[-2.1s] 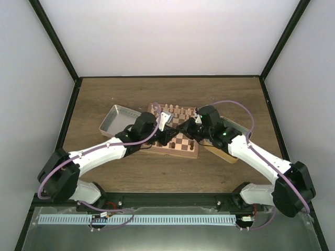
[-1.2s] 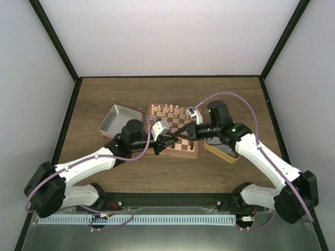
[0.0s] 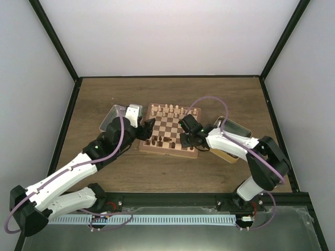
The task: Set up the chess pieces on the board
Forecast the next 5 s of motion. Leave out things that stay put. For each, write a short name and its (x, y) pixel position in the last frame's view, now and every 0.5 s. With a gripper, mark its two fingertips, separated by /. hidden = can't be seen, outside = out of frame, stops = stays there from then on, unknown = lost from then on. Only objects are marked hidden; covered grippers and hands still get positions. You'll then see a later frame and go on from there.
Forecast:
robot's left gripper: (142, 116)/(155, 120) (142, 118)/(154, 121) (144, 120)/(157, 123) (153, 131)/(162, 133) (160, 134)/(167, 135) (160, 135)/(166, 136) (160, 136)/(166, 137) (162, 136)/(166, 136) stops
robot's right gripper: (186, 140)/(187, 140) (184, 139)/(185, 139) (177, 132)/(182, 131) (169, 133)/(173, 133) (171, 138)/(173, 138) (171, 140)/(173, 140) (172, 139)/(173, 138) (167, 138)/(171, 138) stops

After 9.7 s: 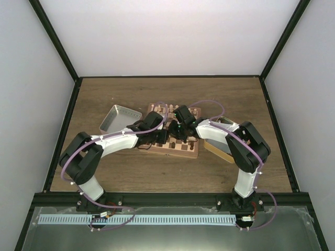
dark chess pawn: hidden hidden hidden hidden (172, 127) (174, 128) (176, 130) (177, 133) stops
robot's left gripper: (165, 136)/(167, 136) (166, 135)/(167, 136) (165, 135)/(168, 136) (165, 127)/(171, 128) (167, 126)/(174, 128) (172, 128)/(173, 128) (177, 129)/(178, 131) (177, 135)/(178, 137) (178, 134)/(178, 136) (175, 128)/(179, 137) (139, 113)/(156, 124)
robot's right gripper: (168, 133)/(169, 134) (169, 132)/(170, 133) (173, 129)/(174, 129) (173, 124)/(174, 125) (171, 122)/(172, 122) (170, 123)/(173, 124) (175, 127)/(178, 127) (175, 133)/(178, 131) (177, 132)/(180, 131) stops

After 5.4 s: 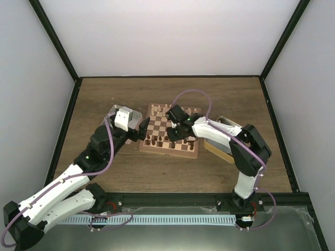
dark chess pawn: hidden hidden hidden hidden hidden hidden hidden (190, 117) (177, 118) (173, 116) (173, 116)
robot's left gripper: (130, 109)/(150, 118) (131, 110)/(150, 119) (133, 111)/(152, 121) (134, 111)/(153, 121) (140, 112)/(158, 123) (140, 112)/(158, 123) (142, 114)/(160, 123) (160, 115)/(173, 118) (170, 117)/(175, 114) (173, 116)/(175, 114) (172, 115)/(173, 114)
robot's right gripper: (172, 136)/(173, 136) (172, 139)/(173, 138) (172, 133)/(178, 132) (215, 128)/(221, 130) (218, 126)/(222, 129) (220, 122)/(223, 123) (217, 118)/(219, 119) (190, 116)/(190, 115) (174, 118)/(175, 118) stops

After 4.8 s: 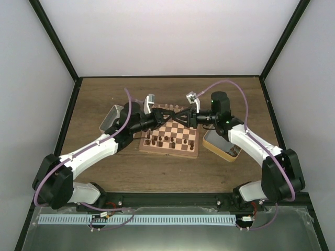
dark chess pawn: (172, 116) (174, 115) (173, 114) (173, 115) (176, 123) (178, 131) (179, 135) (179, 139) stops
robot's left gripper: (173, 114)/(174, 113) (172, 114)/(172, 113) (172, 114)/(172, 112) (172, 115)/(172, 113) (150, 121)/(157, 116) (127, 115)/(140, 114) (122, 117)/(135, 116) (121, 118)/(135, 117) (121, 118)/(134, 116) (124, 114)/(138, 113) (128, 113)/(141, 113)
robot's right gripper: (172, 118)/(174, 116) (175, 112)/(177, 113) (173, 114)/(175, 115) (175, 117)/(175, 117) (174, 122)/(175, 123) (179, 131)/(180, 131) (179, 138)/(181, 138) (178, 140)/(181, 140) (176, 134)/(180, 133) (217, 122)/(225, 125) (230, 138)/(236, 142)

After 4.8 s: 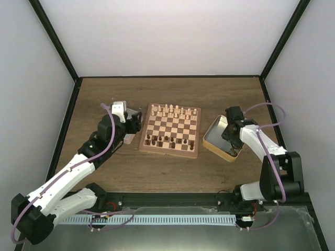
robot's right gripper: (229, 137)/(236, 141) (231, 141)/(238, 145) (230, 144)/(236, 148) (228, 139)/(234, 142) (233, 139)/(241, 145) (231, 139)/(235, 142) (233, 136)/(241, 141) (232, 136)/(238, 140) (236, 134)/(242, 138) (216, 117)/(225, 122) (214, 122)/(215, 123)

